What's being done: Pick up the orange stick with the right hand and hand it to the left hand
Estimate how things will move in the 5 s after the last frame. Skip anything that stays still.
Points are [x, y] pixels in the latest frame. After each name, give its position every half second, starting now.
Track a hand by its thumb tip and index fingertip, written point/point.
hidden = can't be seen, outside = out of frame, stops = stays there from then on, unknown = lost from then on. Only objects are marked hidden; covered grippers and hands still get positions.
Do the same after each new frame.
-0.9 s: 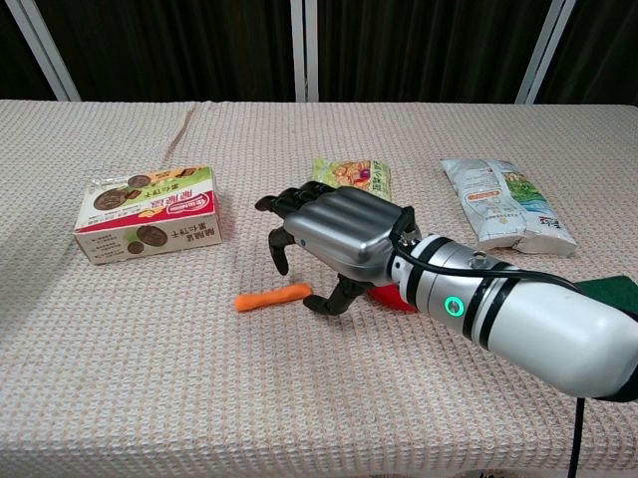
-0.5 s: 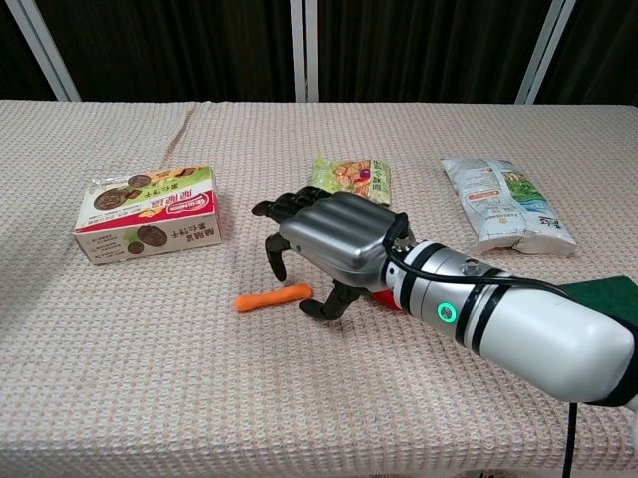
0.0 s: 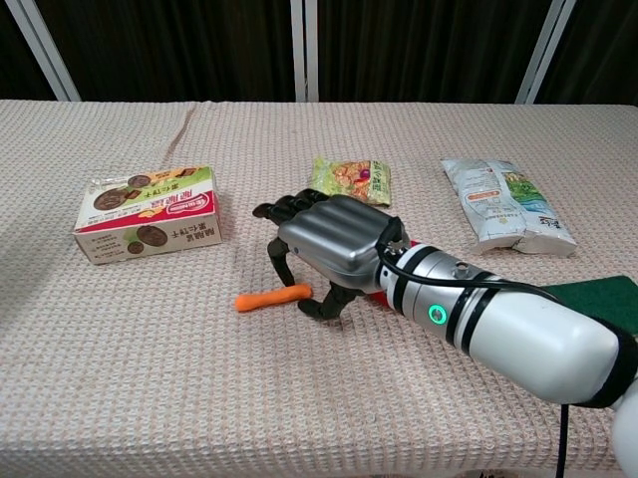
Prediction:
orange clay stick: [273, 297] [273, 296] [278, 275] [316, 148] [369, 38] [368, 39] [350, 63] [328, 81] [317, 90] [315, 101] [309, 107]
left robot hand: outside outside outside outside [116, 136]/[162, 76] [203, 138]/[233, 92] [265, 133]/[283, 103] [276, 116]/[285, 101] [281, 125]/[285, 107] [279, 127]/[283, 114] [280, 131]/[283, 118]
right robot hand: [300, 304]/[291, 285] [297, 301]/[291, 284] [300, 278]/[298, 264] [338, 152]/[340, 137] [390, 47]/[393, 28] [387, 46]/[391, 27] [368, 68]/[374, 49] [345, 87]/[351, 68] [333, 94]/[339, 76] [331, 104]/[337, 87] [326, 109]/[330, 93]

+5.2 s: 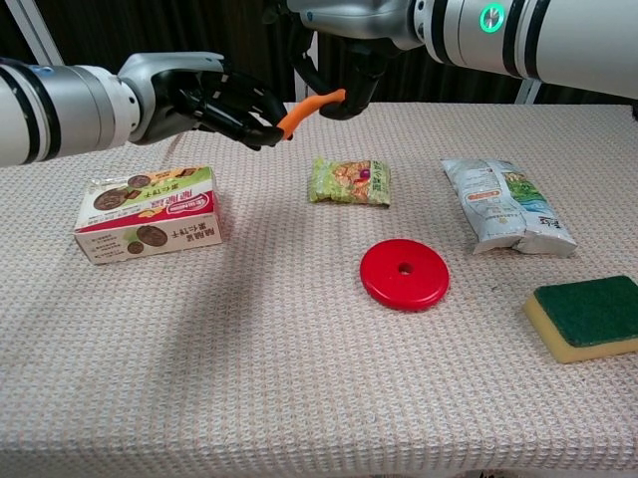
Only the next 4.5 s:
orange clay stick: [307, 109] [302, 109] [305, 110] [303, 113] [303, 115] [304, 118] [306, 118] [309, 112] [297, 116] [274, 130]
left robot hand: [281, 133]/[284, 119] [282, 135]/[280, 117] [279, 136]/[282, 121] [281, 137]/[283, 122] [283, 139]/[285, 124] [283, 142]/[285, 126] [282, 142]/[283, 127] [277, 139]/[276, 125] [260, 134]/[258, 121] [244, 130]/[242, 118]
right robot hand: [323, 110]/[327, 94] [318, 112]/[322, 95] [321, 111]/[326, 95] [318, 116]/[322, 99] [317, 118]/[321, 101] [318, 119]/[323, 102] [322, 117]/[327, 101] [332, 104]/[337, 87] [356, 78]/[362, 61] [375, 60]/[381, 43]

